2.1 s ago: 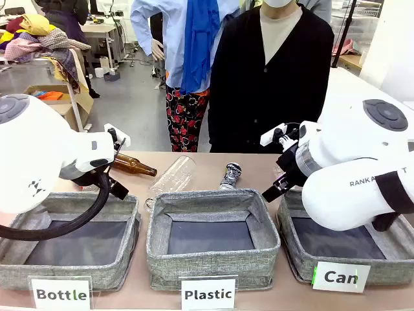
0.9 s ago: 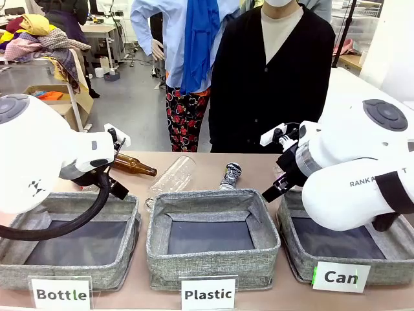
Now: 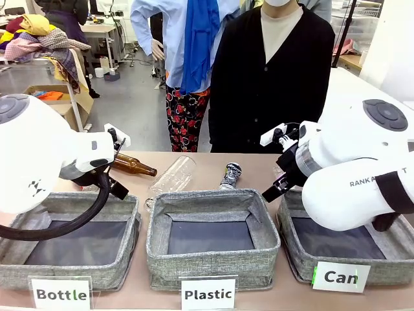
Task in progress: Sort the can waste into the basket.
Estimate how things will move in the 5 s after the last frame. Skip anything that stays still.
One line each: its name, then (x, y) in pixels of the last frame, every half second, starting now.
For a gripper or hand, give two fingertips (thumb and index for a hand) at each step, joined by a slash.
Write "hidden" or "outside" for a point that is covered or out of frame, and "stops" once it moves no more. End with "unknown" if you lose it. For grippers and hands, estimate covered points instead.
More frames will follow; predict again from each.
brown glass bottle: hidden hidden (327, 175) (327, 175) (327, 175) (327, 175) (329, 170) (307, 149) (261, 122) (214, 127) (141, 166)
hand on the left: outside outside outside outside outside outside outside (248, 136)/(240, 142) (266, 112)/(252, 123) (227, 118)/(207, 126) (162, 156)/(136, 155)
hand on the right: outside outside outside outside outside (309, 162)/(323, 168) (320, 155)/(333, 167) (308, 135)/(316, 149) (268, 111)/(268, 120) (249, 108)/(244, 115) (237, 106)/(229, 116)
robot's left gripper: (124, 197)/(101, 182) (140, 168)/(115, 154) (106, 145)/(97, 143) outside outside/(12, 167) outside/(3, 173) outside/(4, 174) (14, 120)/(22, 143) (79, 114)/(56, 124) (72, 145)/(42, 147) (74, 152)/(46, 154)
robot's right gripper: (286, 182)/(264, 197) (295, 162)/(270, 175) (319, 138)/(301, 131) (405, 146)/(409, 119) outside outside stops

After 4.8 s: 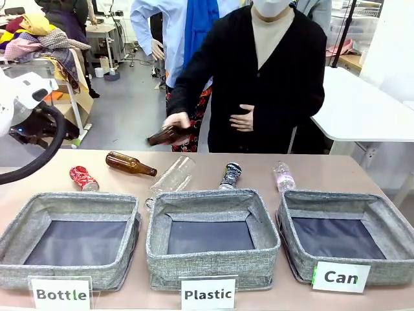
brown glass bottle: (169, 135) (112, 203) (111, 229) stops
hand on the left: (186, 127)/(163, 130) (136, 190)/(109, 187) (136, 198)/(115, 204) (177, 144)/(171, 149) (230, 105)/(228, 110) (239, 100)/(237, 105) (247, 105)/(245, 110) (257, 111)/(255, 115) (242, 116)/(239, 120) (184, 132)/(176, 135) (142, 157)/(127, 162)
hand on the right: (240, 106)/(230, 116) (234, 106)/(227, 116) (231, 107)/(223, 117) (223, 106)/(217, 116) (223, 110)/(213, 118) (222, 112)/(212, 120) (231, 115)/(221, 123) (242, 118)/(233, 126) (246, 117)/(238, 125) (240, 114)/(235, 120) (237, 114)/(232, 121)
robot's left gripper: (77, 144)/(48, 147) (36, 153)/(16, 157) outside outside (39, 167)/(24, 165) (75, 166)/(50, 165) (87, 162)/(59, 168) (89, 170)/(61, 177) (89, 174)/(62, 181) (81, 180)/(72, 182) (82, 180)/(75, 182)

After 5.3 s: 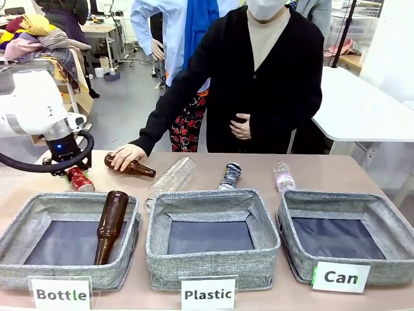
brown glass bottle: (129, 166) (127, 160) (126, 154) (104, 173) (79, 219) (79, 235) stops
crushed red can: (80, 179) (54, 183) (28, 186) (12, 184) hidden hidden hidden (181, 137) (294, 178) (330, 191) (340, 212)
hand on the left: (137, 161)/(122, 170) (139, 153)/(120, 160) (141, 144)/(118, 151) (123, 160)/(95, 165) (94, 202)/(73, 210) (120, 170)/(110, 175) outside outside outside outside outside
hand on the right: (236, 115)/(231, 121) (234, 115)/(228, 122) (232, 116)/(226, 123) (224, 118)/(217, 124) (214, 119)/(207, 127) (223, 118)/(216, 126) (233, 115)/(226, 122) (238, 111)/(232, 117) outside outside outside
robot's left gripper: (86, 179)/(70, 182) (64, 151)/(47, 155) (30, 170)/(19, 171) (29, 176)/(13, 176) outside outside (8, 131)/(5, 128) (195, 131)/(185, 123) (320, 176)/(308, 161) (346, 195)/(338, 179) (363, 199)/(348, 173)

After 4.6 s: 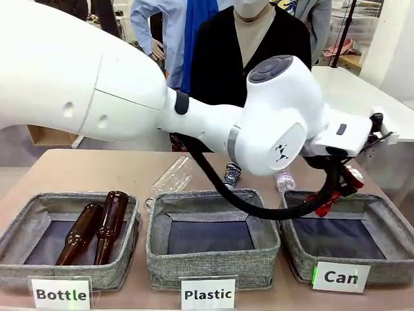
crushed red can: (334, 192) (341, 217) (346, 237) (342, 238) (345, 238) stops
small plastic bottle with pink label: (284, 179) (284, 179) (284, 179) (281, 176) (266, 162) (239, 204) (224, 222) (215, 229) (219, 229) stops
hand on the right: outside outside outside (272, 161)/(285, 169) (272, 145)/(277, 166) (256, 180)/(256, 211) (254, 158)/(250, 176) (256, 127)/(248, 130) outside outside outside
robot's left gripper: (352, 194)/(343, 178) (362, 197)/(349, 175) (358, 193)/(340, 164) (280, 173)/(261, 149) (147, 131)/(130, 124) (25, 136)/(23, 153) (22, 135)/(22, 156) stops
robot's right gripper: outside outside outside outside outside (408, 188)/(413, 155) (409, 187)/(413, 155) (409, 187)/outside (410, 187)/outside (368, 190)/(348, 172) (317, 196)/(285, 198)

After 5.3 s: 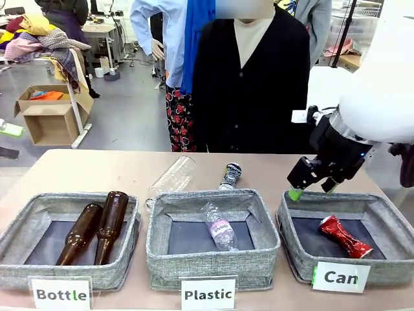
large clear plastic bottle: (171, 181) (171, 181) (171, 181) (169, 174) (187, 175) (212, 199) (207, 215) (201, 231) stops
hand on the left: outside (204, 138)/(199, 139) (192, 161)/(173, 163) (194, 168)/(166, 165) (201, 161)/(178, 161) (212, 166)/(198, 171) (211, 160)/(201, 163) (211, 153)/(204, 155) (206, 153)/(201, 155) outside outside
robot's right gripper: (324, 193)/(292, 197) (310, 181)/(275, 179) (269, 164)/(236, 163) (296, 159)/(263, 156) (389, 183)/(360, 169) (390, 185)/(364, 167) (337, 178)/(308, 167) (327, 173)/(297, 163) (272, 170)/(239, 165) (249, 172)/(220, 168) (239, 177)/(212, 171)

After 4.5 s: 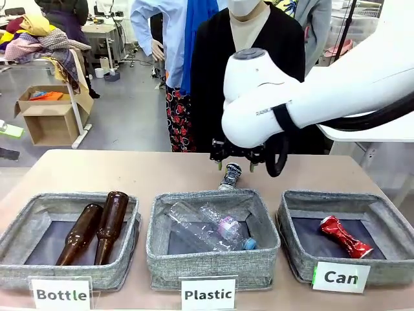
crushed black can: (230, 178) (230, 178) (230, 178) (230, 178) (240, 179) (249, 180) (258, 181) (268, 182) (277, 183) (285, 184) (293, 184)
robot's right gripper: (249, 172)/(220, 168) (239, 177)/(212, 171) (238, 186)/(213, 179) (235, 187)/(223, 185) (235, 188)/(224, 186) (234, 184)/(223, 182) (236, 158)/(223, 158) (267, 182)/(254, 187) (278, 187)/(267, 193) (278, 187)/(267, 193) (288, 192)/(280, 200)

